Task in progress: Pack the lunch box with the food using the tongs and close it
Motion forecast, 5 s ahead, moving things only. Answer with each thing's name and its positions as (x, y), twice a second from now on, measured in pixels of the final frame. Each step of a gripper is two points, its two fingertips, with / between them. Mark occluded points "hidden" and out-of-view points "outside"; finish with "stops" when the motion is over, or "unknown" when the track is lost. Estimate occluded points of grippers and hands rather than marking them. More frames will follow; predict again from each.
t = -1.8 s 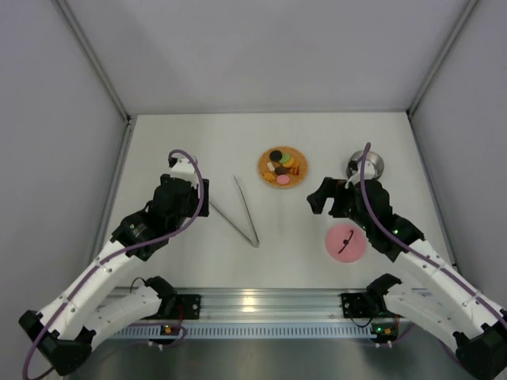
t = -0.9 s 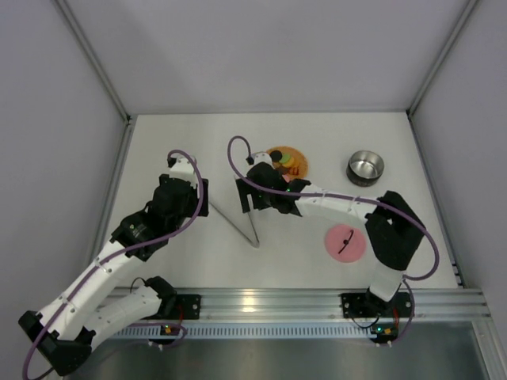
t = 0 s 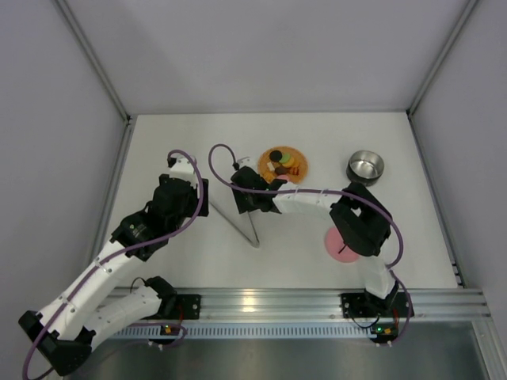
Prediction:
metal tongs: (234, 211) (234, 211) (234, 211) (237, 210) (238, 210) (238, 210) (238, 210) (238, 210) (244, 212) (256, 208) (277, 195)
robot's left gripper: (182, 194)/(205, 197) (182, 194)/(205, 197) (178, 193)/(202, 195) (168, 193)/(193, 193) stops
robot's right gripper: (240, 206)/(252, 202) (243, 214)/(257, 208) (234, 221)/(252, 212) (228, 229)/(247, 218) (227, 226)/(246, 213) (228, 220)/(250, 206) (231, 224)/(252, 210) (234, 226)/(255, 214) (238, 226)/(256, 216) (256, 219)/(266, 214) (270, 202)/(282, 198)

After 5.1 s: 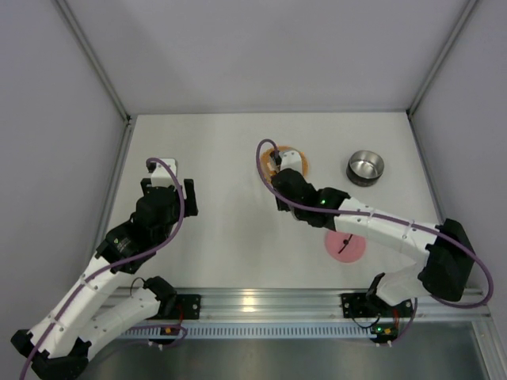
metal tongs: (284, 191) (308, 174) (305, 174) (302, 176) (302, 177) (304, 172) (307, 170) (337, 169) (375, 177) (375, 182) (374, 182)
orange swirl cookie: hidden (288, 162) (289, 162) (290, 161) (291, 160) (291, 157) (294, 155) (323, 152) (364, 158) (365, 165) (358, 170)
robot's right gripper: (280, 195)/(289, 192) (305, 181)/(310, 180) (302, 178)/(313, 177) (299, 181)/(310, 180) (300, 182)/(307, 181) (303, 177)/(307, 176) (305, 175)/(309, 175) (341, 157)/(345, 158) (371, 182)/(376, 183) (371, 185)/(375, 187) (369, 185)/(378, 188)

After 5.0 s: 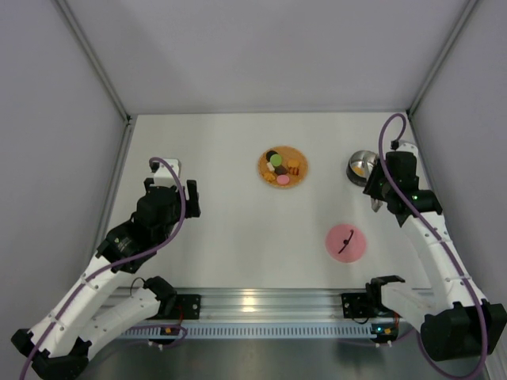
metal tongs: (374, 182) (360, 167) (308, 171) (293, 165) (288, 165) (287, 166) (290, 165) (302, 156) (359, 168) (372, 180) (370, 180)
green sandwich cookie: (276, 160) (276, 160) (276, 160) (276, 160) (276, 160) (277, 158) (282, 154) (296, 143) (356, 149) (368, 162) hidden
robot's right gripper: (369, 185)/(378, 188) (359, 170)/(369, 173) (304, 178)/(313, 177) (290, 170)/(301, 169) (286, 170)/(297, 169) (286, 171)/(294, 171) (288, 170)/(294, 170) (298, 159)/(305, 159) (360, 171)/(367, 173) (370, 184)/(378, 186) (366, 185)/(378, 188)

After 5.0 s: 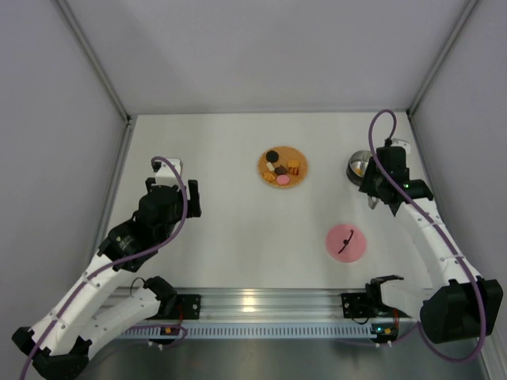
metal tongs: (371, 181) (357, 167) (315, 180) (302, 183) (302, 184) (302, 178) (320, 162) (364, 169) (369, 179) (365, 173) (324, 169)
red-orange striped snack: (294, 170) (294, 170) (294, 170) (294, 170) (294, 170) (295, 165) (314, 147) (363, 150) hidden hidden hidden
robot's right gripper: (366, 185)/(378, 188) (352, 173)/(364, 175) (310, 187)/(321, 187) (297, 187)/(308, 186) (297, 188)/(306, 188) (299, 184)/(305, 184) (316, 167)/(323, 168) (364, 177)/(371, 179) (366, 183)/(375, 185) (362, 179)/(374, 182) (316, 172)/(327, 172)

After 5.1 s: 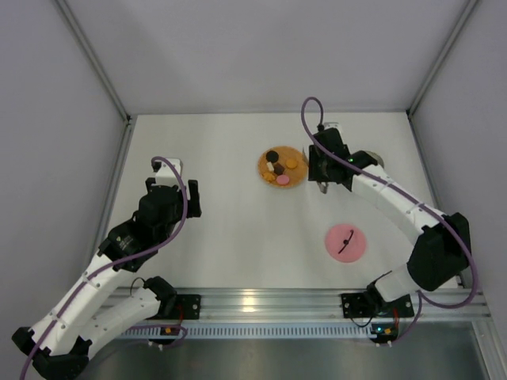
metal tongs: (318, 169) (299, 169) (298, 169) (296, 173) (296, 173) (296, 176) (297, 175) (307, 171) (323, 166) (366, 178) (369, 179)
round orange cracker: (292, 163) (292, 163) hidden hidden hidden hidden hidden hidden (317, 147) hidden hidden
robot's right gripper: (313, 174)/(323, 174) (294, 175)/(305, 174) (293, 175)/(304, 174) (292, 178)/(302, 177) (294, 179)/(303, 178) (294, 181)/(304, 180) (296, 182)/(303, 180) (298, 175)/(305, 174) (318, 168)/(326, 168) (366, 183)/(373, 184) (365, 184)/(376, 186)

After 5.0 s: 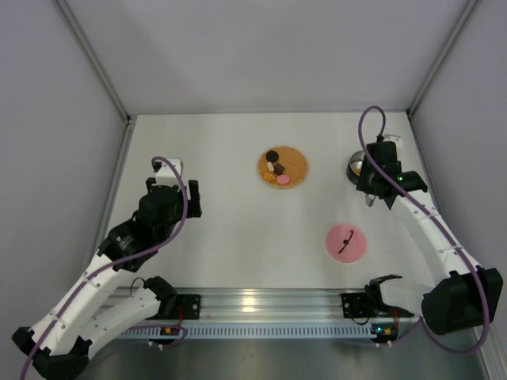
metal tongs: (369, 179) (338, 177) (307, 176) (292, 182) (289, 180) (289, 180) (289, 180) (290, 178) (300, 168) (342, 167) (369, 176)
dark brown chocolate piece: (278, 169) (278, 169) (278, 169) (279, 169) (279, 168) (279, 168) (279, 167) (280, 165) (290, 154) (321, 146) hidden
robot's right gripper: (365, 184)/(376, 186) (357, 180)/(369, 182) (304, 181)/(314, 180) (290, 189)/(299, 187) (287, 185)/(295, 183) (287, 186)/(295, 184) (288, 187)/(294, 185) (289, 185)/(294, 184) (295, 173)/(299, 172) (352, 170)/(357, 171) (366, 179)/(372, 180)

